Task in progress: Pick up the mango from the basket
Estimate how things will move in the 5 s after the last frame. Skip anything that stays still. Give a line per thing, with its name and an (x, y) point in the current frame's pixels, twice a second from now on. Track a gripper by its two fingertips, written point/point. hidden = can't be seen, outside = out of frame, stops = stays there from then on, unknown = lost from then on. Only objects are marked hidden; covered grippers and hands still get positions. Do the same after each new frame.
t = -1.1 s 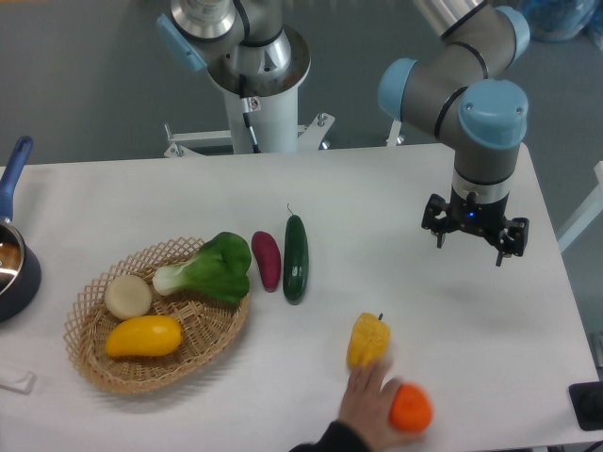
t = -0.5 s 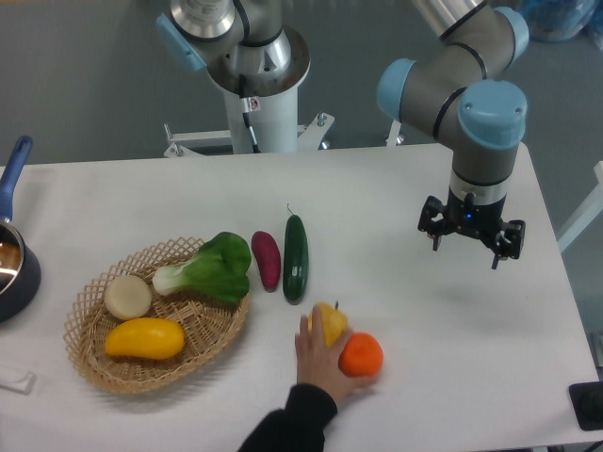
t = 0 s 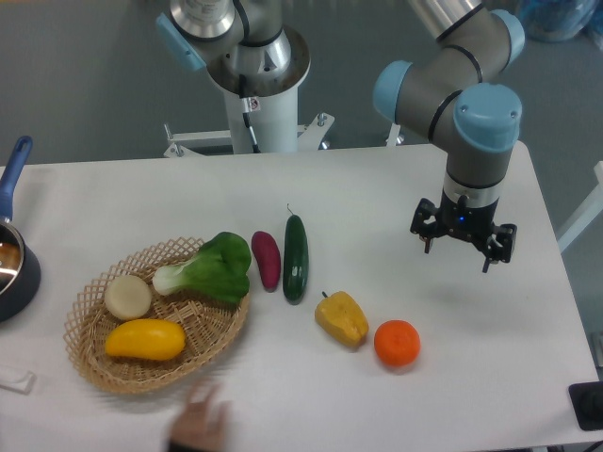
yellow mango: (145, 339) (149, 319) (156, 295) (156, 299) (156, 300) (156, 297) (156, 295) (158, 296) (183, 295) (233, 291) (334, 283)
wicker basket: (157, 315) (163, 296) (172, 278) stops
green bok choy: (209, 269) (218, 257) (230, 245) stops
round beige bun: (128, 297) (136, 278) (149, 255) stops
gripper: (493, 262)/(438, 246) (469, 269)/(414, 254) (364, 301)/(310, 283) (237, 321)/(194, 294) (169, 325)/(133, 293) (164, 313)/(128, 281) (179, 318)/(145, 288) (169, 311)/(160, 303) (163, 306)/(156, 300) (264, 305)/(254, 301) (437, 279)/(427, 277)

